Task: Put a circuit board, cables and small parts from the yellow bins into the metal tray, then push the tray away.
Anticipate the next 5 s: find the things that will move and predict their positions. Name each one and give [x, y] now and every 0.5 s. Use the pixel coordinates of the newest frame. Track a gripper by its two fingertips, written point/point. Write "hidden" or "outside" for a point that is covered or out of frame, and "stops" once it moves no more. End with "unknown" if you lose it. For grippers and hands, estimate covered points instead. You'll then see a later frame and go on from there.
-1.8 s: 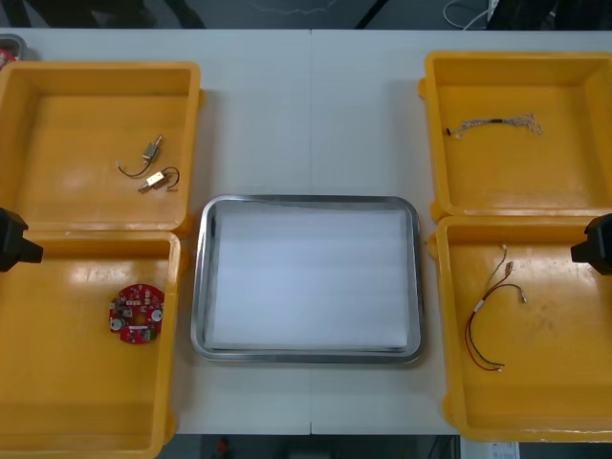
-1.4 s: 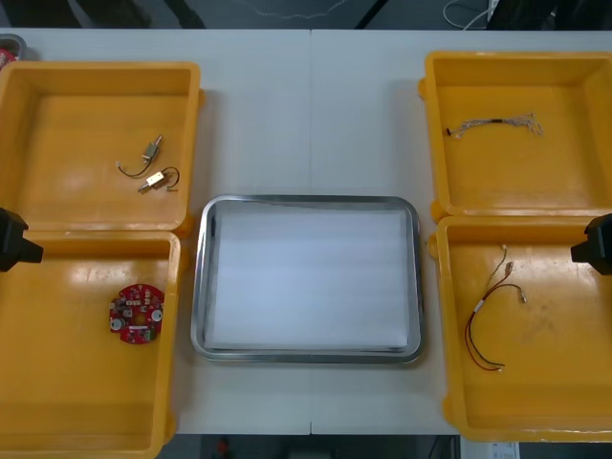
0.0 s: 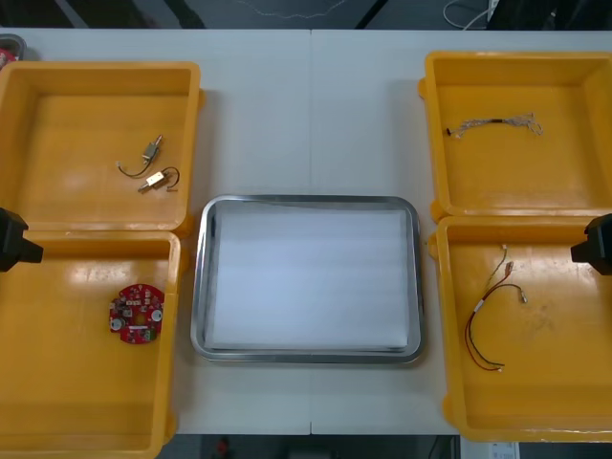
left gripper: [43, 249]/[41, 262] [43, 249]/[41, 262] [43, 249]/[41, 262] [43, 249]/[41, 262] [43, 251]/[41, 264] [57, 250]/[46, 251] [88, 281]/[74, 282] [116, 309]/[98, 310] [132, 317]/[110, 318] stops
right gripper: [572, 248]/[573, 261] [572, 248]/[573, 261] [572, 248]/[573, 261] [572, 248]/[573, 261] [572, 249]/[573, 262] [576, 267]/[578, 279] [535, 274]/[545, 282] [500, 282]/[517, 287] [488, 290]/[507, 295] [482, 293]/[503, 298] [466, 293]/[490, 300]

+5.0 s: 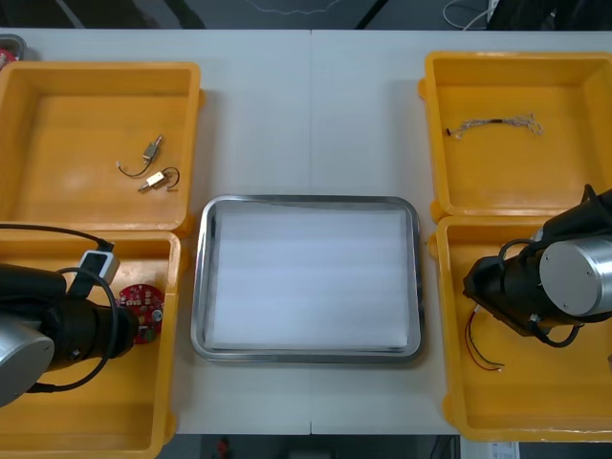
red round circuit board: [137, 314] [137, 314] [126, 303] [116, 293] [105, 282] [172, 278] [225, 284] [248, 299] [253, 307] stops
red, black and yellow cable: [492, 310] [492, 310] [500, 309] [508, 309] [515, 308] [589, 290] [610, 273] [610, 254] [606, 250] [595, 250] [569, 254]
left gripper: [136, 319]/[111, 322] [131, 318]/[114, 320] [118, 308]/[101, 310] [106, 298]/[89, 300] [93, 288]/[76, 290] [160, 280]/[144, 277] [215, 285]/[200, 279] [239, 301]/[225, 295] [245, 309]/[230, 302] [249, 310]/[228, 301] [245, 295]/[222, 284]
right gripper: [466, 293]/[490, 300] [468, 301]/[487, 307] [479, 302]/[494, 307] [491, 302]/[502, 306] [503, 302]/[510, 306] [588, 276]/[594, 281] outside outside [604, 256]/[610, 261] [595, 256]/[602, 259] [569, 258]/[576, 261]

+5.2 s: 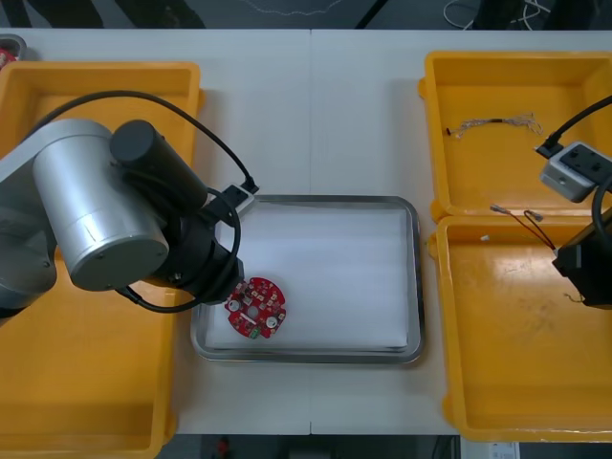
red, black and yellow cable: [555, 256] [455, 251] [420, 264] [386, 277] [351, 290] [350, 301] stops
small metal solenoid with wire: [144, 157] hidden hidden hidden [144, 157] [144, 157] [144, 157] [140, 157] [130, 159] [103, 146] [119, 158]
left gripper: [241, 285]/[219, 273] [205, 224]/[182, 214] [188, 195]/[164, 188] [171, 166]/[147, 163] [155, 137]/[129, 137] [164, 145]/[138, 144] [162, 152]/[142, 149] [153, 154]/[141, 152] [142, 156]/[131, 153] [117, 143]/[105, 140] [134, 156]/[122, 151]
right gripper: [555, 259]/[561, 263] [456, 252]/[463, 256] [421, 267]/[428, 271] [387, 281]/[393, 286] [352, 296]/[358, 301] [352, 310]/[358, 316] [351, 310]/[360, 322] [355, 298]/[370, 318] [368, 279]/[388, 296] [385, 229]/[411, 244] [424, 191]/[449, 209]

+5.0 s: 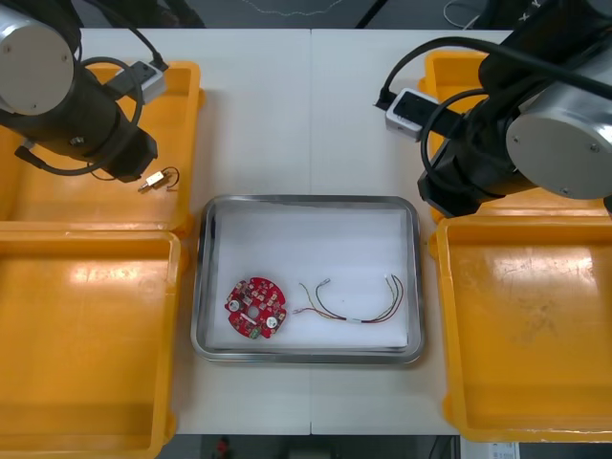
small metal solenoid with wire: [119, 158] [178, 189] [219, 223] [239, 243] [243, 250] [246, 255] stops
left gripper: [134, 156]/[122, 151] [194, 187]/[183, 182] [233, 222]/[222, 216] [252, 242]/[242, 237] [260, 249]/[243, 240] [265, 247]/[238, 233] [247, 222]/[220, 208] [210, 184]/[182, 176] [184, 161]/[154, 159] [169, 149]/[136, 154] [158, 167]/[126, 174]
right gripper: [424, 191]/[449, 209] [488, 160]/[512, 178] [509, 154]/[531, 169] [526, 118]/[536, 134] [531, 75]/[552, 94] [515, 65]/[556, 67] [499, 60]/[537, 68] [487, 72]/[519, 86] [475, 83]/[502, 104] [469, 87]/[489, 114] [471, 86]/[488, 115]

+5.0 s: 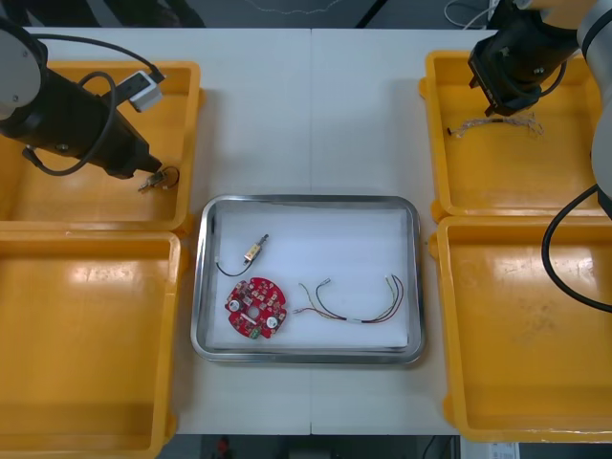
small metal solenoid with wire: [159, 180] [159, 180] [159, 180] [158, 180] [151, 179] [131, 178] [114, 176] [97, 172] [117, 166] [121, 171] [121, 171]
white wire bundle: [495, 125] [495, 125] [495, 125] [495, 126] [497, 127] [512, 123] [523, 117] [530, 122] [523, 135] [501, 154] [501, 154]
left gripper: [158, 167]/[126, 174] [160, 178]/[130, 186] [166, 181]/[140, 192] [167, 186]/[145, 192] [153, 180]/[143, 185] [133, 178]/[122, 183] [117, 176]/[105, 178] [99, 172]/[88, 174] [119, 167]/[108, 169] [121, 172]/[110, 174] [121, 172]/[110, 174]
right gripper: [471, 86]/[488, 115] [468, 95]/[481, 123] [452, 120]/[463, 146] [450, 132]/[457, 146] [455, 136]/[459, 143] [474, 132]/[479, 139] [487, 126]/[493, 132] [498, 133]/[504, 139] [501, 141]/[510, 151] [498, 128]/[519, 158] [502, 117]/[525, 145]

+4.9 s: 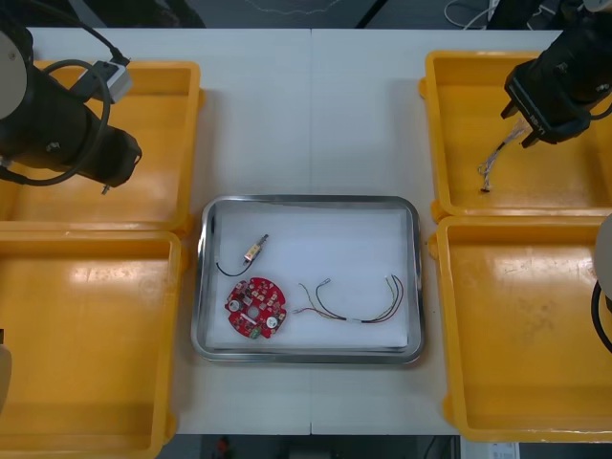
white wire bundle: [501, 154] [501, 154] [501, 154] [501, 154] [501, 154] [511, 147] [528, 135] [545, 123] [517, 130] [478, 142] [424, 178]
right gripper: [503, 117]/[524, 146] [500, 119]/[531, 140] [494, 133]/[522, 153] [484, 144]/[510, 164] [480, 148]/[503, 163] [495, 140]/[512, 152] [517, 129]/[531, 138] [540, 118]/[549, 124] [512, 126]/[520, 132] [472, 139]/[478, 145] [419, 175]/[425, 181]

